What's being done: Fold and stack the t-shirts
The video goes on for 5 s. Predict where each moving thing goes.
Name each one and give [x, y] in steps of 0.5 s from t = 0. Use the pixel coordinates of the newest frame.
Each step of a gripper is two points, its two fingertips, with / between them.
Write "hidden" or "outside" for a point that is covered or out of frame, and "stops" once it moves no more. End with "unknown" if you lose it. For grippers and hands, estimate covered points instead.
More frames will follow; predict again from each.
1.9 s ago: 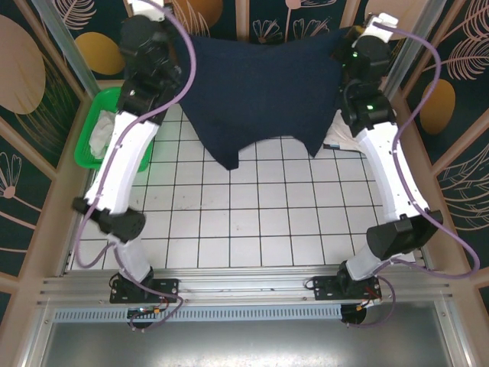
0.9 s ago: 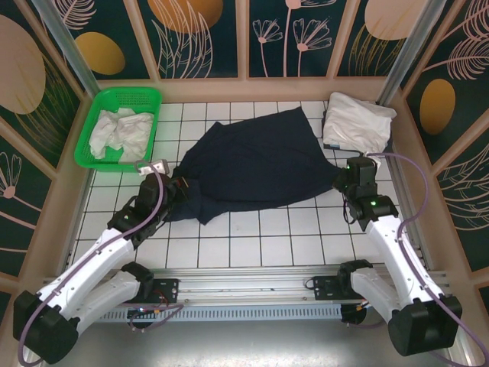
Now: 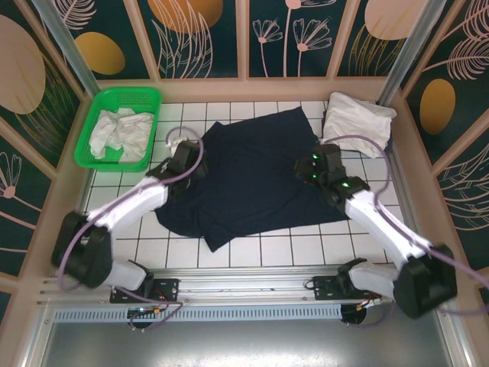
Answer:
left gripper: [200, 177]/[207, 169] [214, 138]/[222, 134] [206, 137]/[215, 132] [205, 132]/[208, 122] [207, 130]/[209, 122] [210, 129]/[211, 123] [213, 128]/[214, 125] [198, 111]/[200, 109] [193, 99]/[194, 95] [198, 117]/[201, 106] [221, 203]/[226, 188]
right gripper: [299, 161]/[296, 175] [291, 184]/[289, 193] [296, 192]/[294, 196] [299, 193]/[298, 196] [298, 193]/[297, 196] [297, 193]/[296, 196] [296, 193]/[294, 196] [296, 196]/[294, 199] [296, 203]/[294, 207] [299, 188]/[295, 197] [322, 204]/[324, 216]

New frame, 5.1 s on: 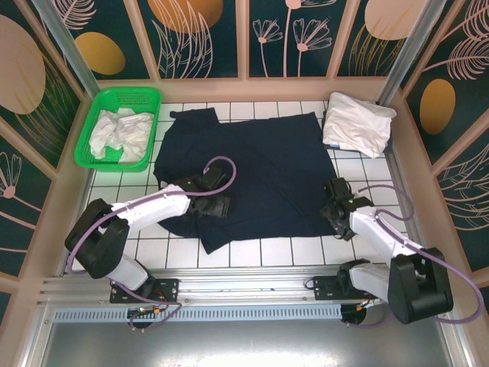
navy t-shirt: [248, 179] [248, 179] [248, 179] [248, 178] [248, 177] [247, 175] [244, 169] [244, 164] stops
left gripper: [222, 218]/[228, 203] [215, 225]/[221, 210] [212, 227]/[214, 225] [210, 216]/[212, 214] [208, 210]/[210, 207] [205, 207]/[207, 204] [210, 190]/[213, 188] [218, 173]/[220, 170] [218, 168]/[220, 166] [210, 172]/[213, 169] [204, 191]/[207, 189]
right gripper: [321, 212]/[333, 228] [322, 217]/[335, 233] [330, 222]/[337, 233] [331, 215]/[337, 225] [328, 216]/[337, 228] [329, 217]/[335, 224] [328, 193]/[330, 196] [322, 175]/[324, 178] [319, 168]/[321, 171] [324, 179]/[326, 182] [325, 194]/[328, 197]

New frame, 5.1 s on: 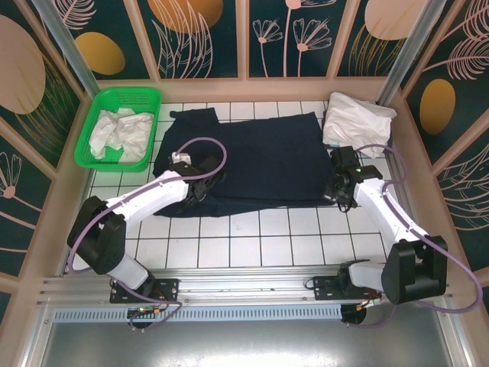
left gripper: [203, 196]/[206, 193] [210, 191]/[212, 189] [209, 177]/[212, 175] [200, 193]/[207, 189] [190, 209]/[201, 203] [188, 207]/[190, 205] [186, 207]/[188, 204] [184, 206]/[186, 204] [177, 209]/[179, 206] [173, 212]/[175, 209] [173, 212]/[175, 209]
right gripper: [325, 196]/[328, 200] [318, 174]/[320, 177] [316, 165]/[319, 169] [312, 176]/[317, 181] [309, 187]/[316, 193] [322, 196]/[325, 199] [319, 193]/[322, 195] [331, 198]/[334, 200] [322, 174]/[327, 181] [319, 173]/[325, 179] [323, 169]/[326, 172]

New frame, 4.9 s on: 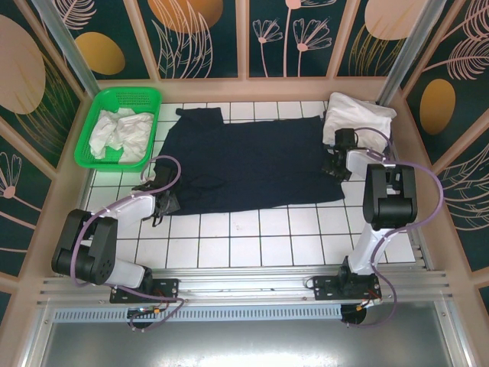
navy t-shirt: [248, 164] [248, 164] [248, 168] [248, 170] [247, 171] [246, 172] [246, 172] [240, 175] [231, 180] stops
left gripper: [173, 212]/[175, 209] [173, 212]/[175, 209] [172, 212]/[174, 209] [174, 206]/[178, 202] [176, 205]/[182, 199] [176, 214]/[179, 211] [178, 209]/[184, 203] [171, 212]/[176, 206] [162, 208]/[167, 203] [179, 189]/[185, 180] [188, 192]/[193, 185]
right gripper: [323, 170]/[326, 173] [322, 168]/[325, 171] [323, 172]/[325, 174] [317, 180]/[321, 184] [310, 192]/[315, 197] [312, 193]/[314, 197] [310, 186]/[311, 192] [308, 173]/[307, 183] [306, 161]/[304, 172] [304, 163]/[301, 174] [305, 165]/[302, 176]

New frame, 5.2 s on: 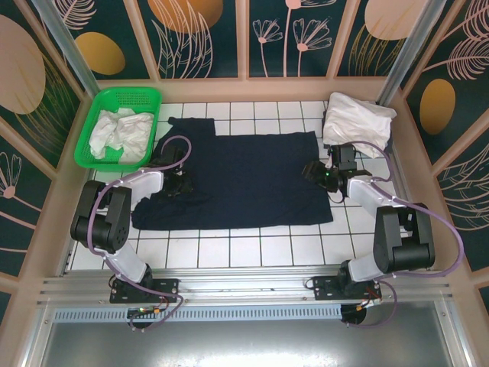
navy t-shirt: [231, 180] [231, 180] [231, 180] [231, 180] [232, 177] [232, 177] [232, 177] [234, 176] [237, 176] [240, 176] [241, 176]
left gripper: [187, 193]/[191, 188] [186, 183]/[190, 177] [185, 192]/[190, 185] [184, 195]/[187, 192] [188, 176]/[191, 174] [197, 168]/[200, 157] [181, 201]/[186, 192] [171, 217]/[178, 210] [170, 214]/[178, 207] [169, 212]/[177, 205] [176, 202]/[183, 195]
right gripper: [306, 166]/[303, 177] [308, 167]/[306, 178] [309, 170]/[307, 180] [311, 171]/[308, 181] [311, 171]/[309, 181] [287, 171]/[285, 184] [266, 180]/[265, 192] [261, 184]/[261, 195] [266, 183]/[266, 193] [270, 181]/[270, 191] [272, 179]/[272, 189]

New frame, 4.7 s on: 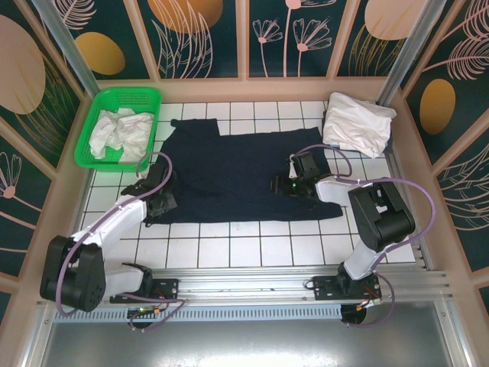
left gripper: [169, 211]/[176, 204] [181, 196]/[188, 189] [192, 182]/[199, 173] [199, 187]/[206, 181] [201, 182]/[204, 179] [203, 170]/[205, 166] [206, 165]/[209, 151] [188, 192]/[191, 184] [174, 214]/[176, 211] stops
right gripper: [272, 180]/[272, 190] [271, 179]/[271, 189] [271, 177]/[271, 187] [271, 177]/[271, 187] [272, 178]/[272, 188] [267, 177]/[268, 187] [236, 172]/[238, 184] [213, 176]/[216, 184] [197, 179]/[201, 182] [210, 173]/[213, 177] [223, 168]/[225, 171]

